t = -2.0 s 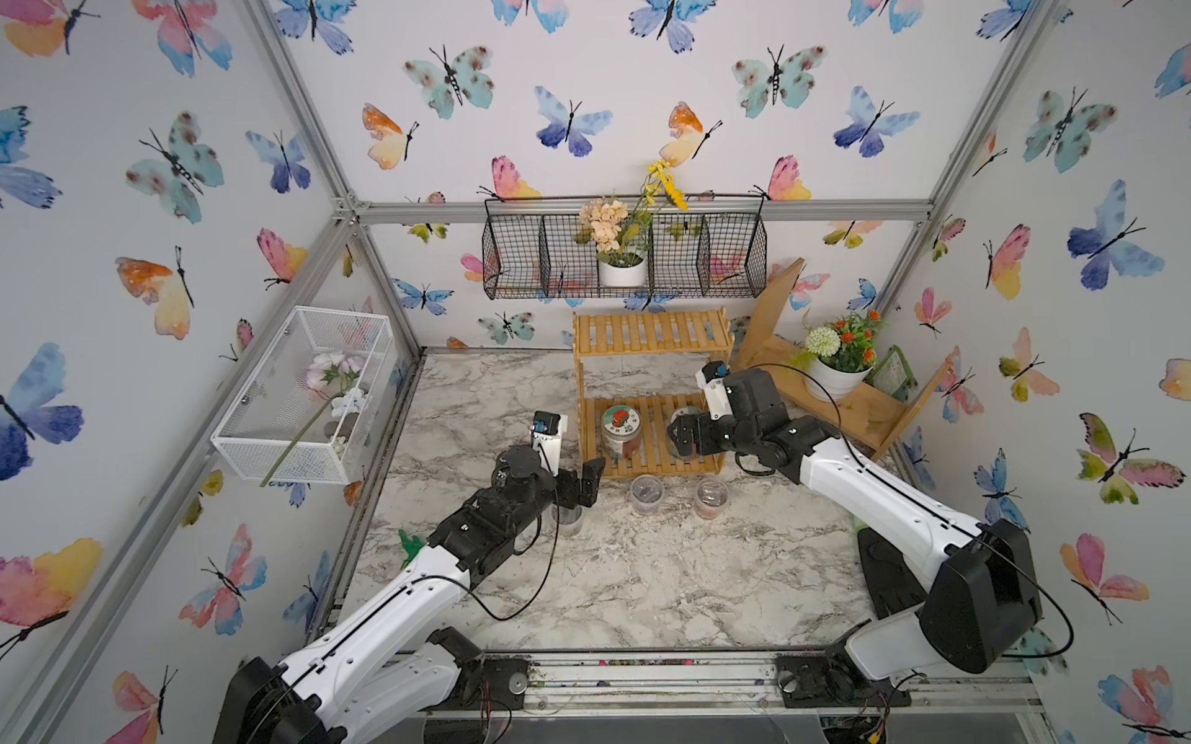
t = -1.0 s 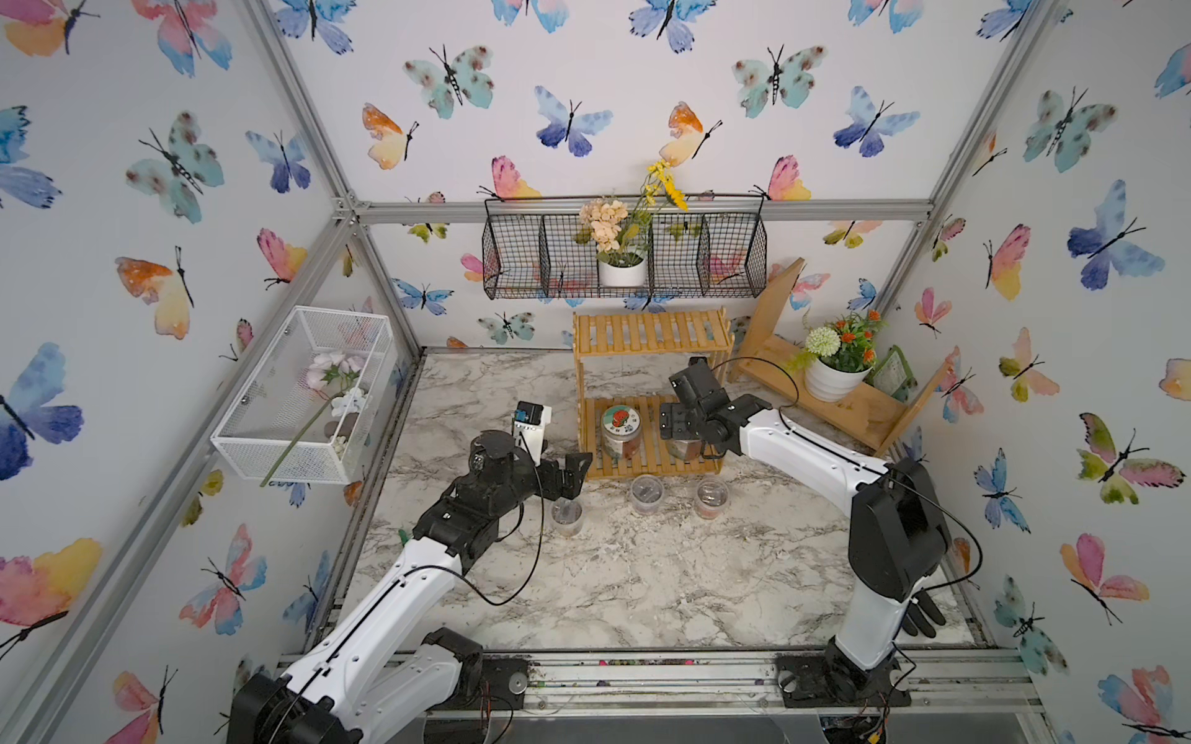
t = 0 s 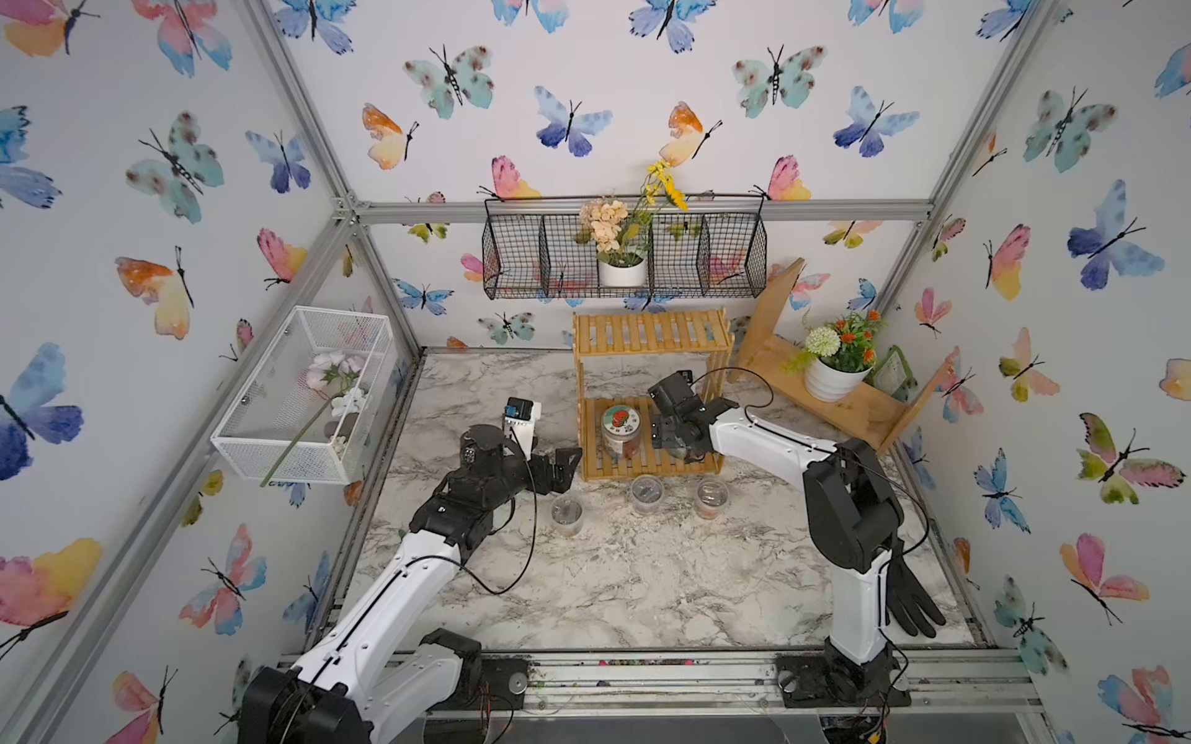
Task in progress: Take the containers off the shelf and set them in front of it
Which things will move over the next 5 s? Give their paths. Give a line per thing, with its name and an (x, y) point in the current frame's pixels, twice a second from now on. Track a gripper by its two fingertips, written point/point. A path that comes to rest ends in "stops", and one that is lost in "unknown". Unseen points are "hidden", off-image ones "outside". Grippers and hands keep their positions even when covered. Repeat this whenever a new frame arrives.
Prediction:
clear jar with tomato-label lid: (683, 433) (683, 433) (682, 432) (683, 443) (688, 477) (690, 497) hidden hidden (724, 547) stops
left gripper: (534, 443)/(583, 448) (533, 443)/(582, 448) (531, 443)/(580, 448) (530, 443)/(579, 449) (530, 444)/(579, 450) (530, 445)/(579, 450) (530, 445)/(579, 452) (531, 446)/(579, 453) (532, 445)/(579, 451) (565, 433)/(610, 443) (596, 421)/(639, 430)
right gripper: (657, 435)/(705, 430) (661, 435)/(703, 430) (661, 434)/(703, 428) (663, 446)/(706, 439) (667, 482)/(711, 470) (679, 519)/(724, 506) (696, 546)/(742, 536) (701, 553)/(749, 544) (698, 549)/(753, 542) (701, 516)/(756, 511) (707, 491)/(760, 486)

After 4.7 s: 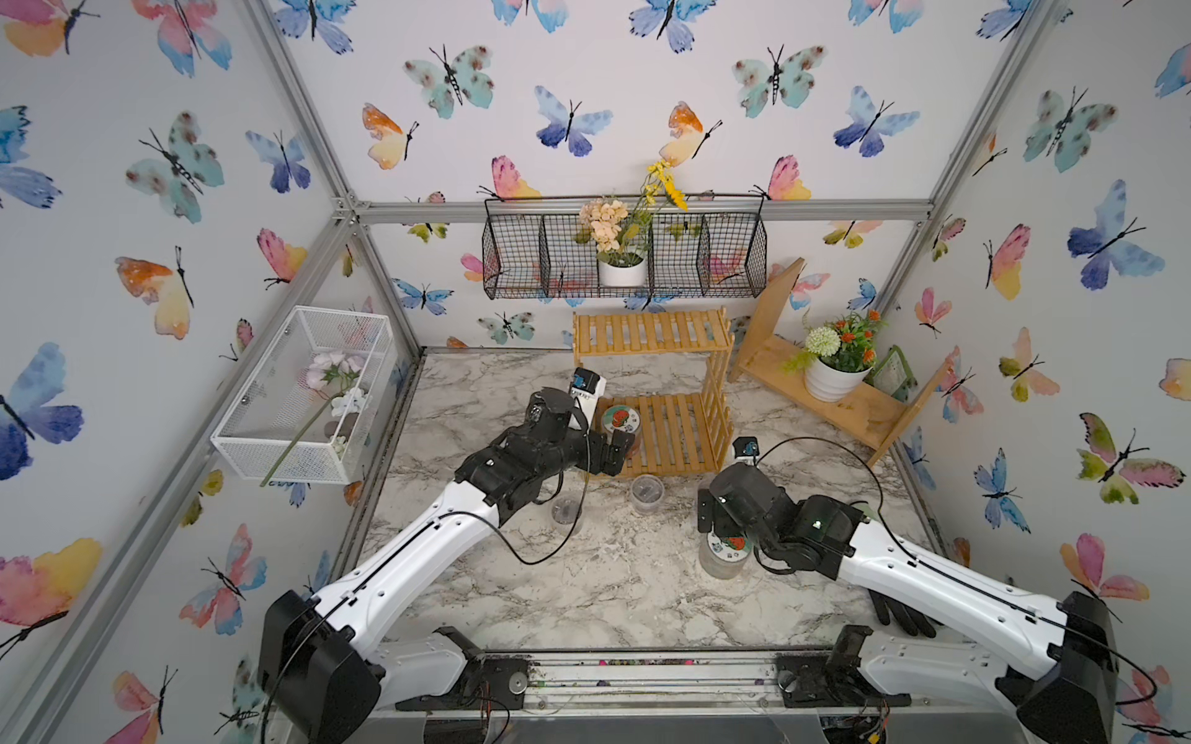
left gripper: (590, 422)/(631, 433) (600, 420)/(644, 428) (610, 417)/(658, 423) (605, 423)/(655, 428) (601, 429)/(644, 433) (601, 430)/(642, 433) (602, 427)/(644, 432) (607, 448)/(651, 455) (615, 485)/(659, 494) (625, 523)/(670, 532) (627, 538)/(672, 547)
right gripper: (702, 497)/(756, 493) (710, 487)/(762, 481) (719, 478)/(769, 469) (722, 475)/(772, 465) (725, 473)/(775, 464) (726, 472)/(776, 463) (724, 471)/(774, 462) (720, 471)/(770, 462) (716, 472)/(766, 463) (716, 478)/(766, 467) (718, 484)/(769, 471)

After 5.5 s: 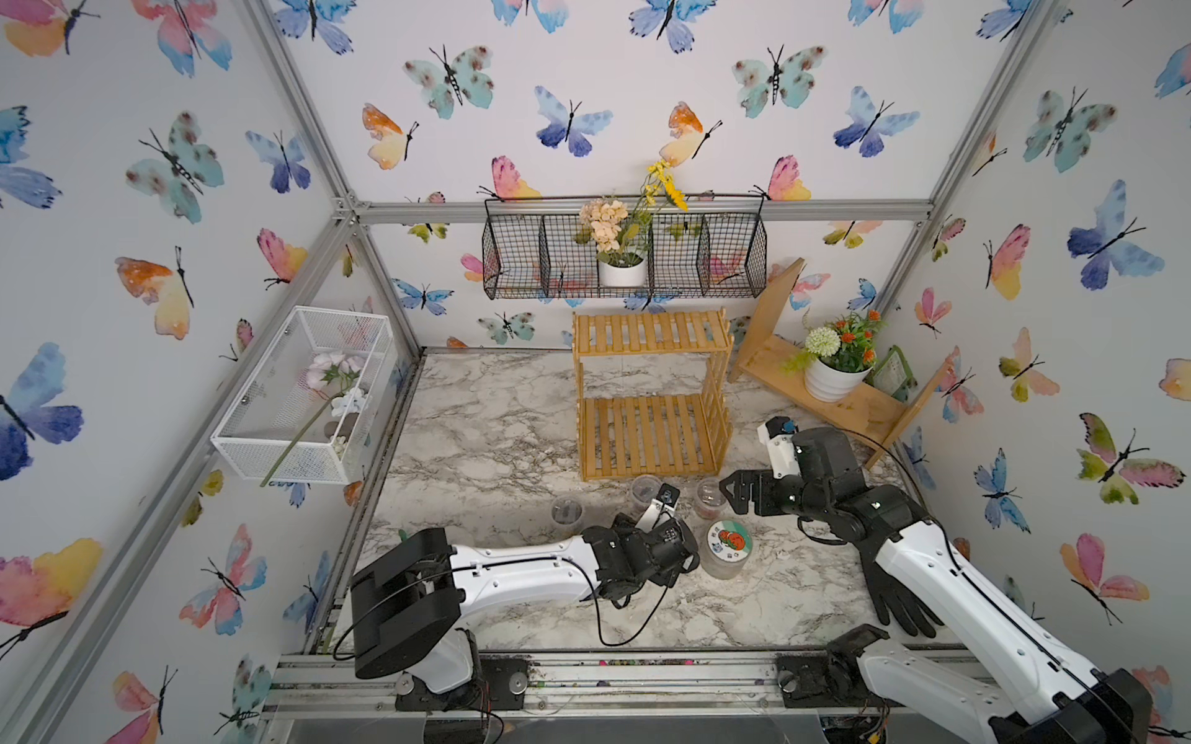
left gripper: (627, 541)/(674, 551) (623, 540)/(679, 552) (615, 517)/(676, 532) (568, 478)/(629, 487) (492, 465)/(551, 463) (465, 466)/(522, 463) (448, 464)/(503, 458) (444, 459)/(498, 452) stops
right gripper: (718, 485)/(769, 472) (717, 487)/(767, 474) (713, 486)/(763, 473) (738, 458)/(788, 454) (782, 445)/(831, 447) (783, 445)/(834, 451) stops

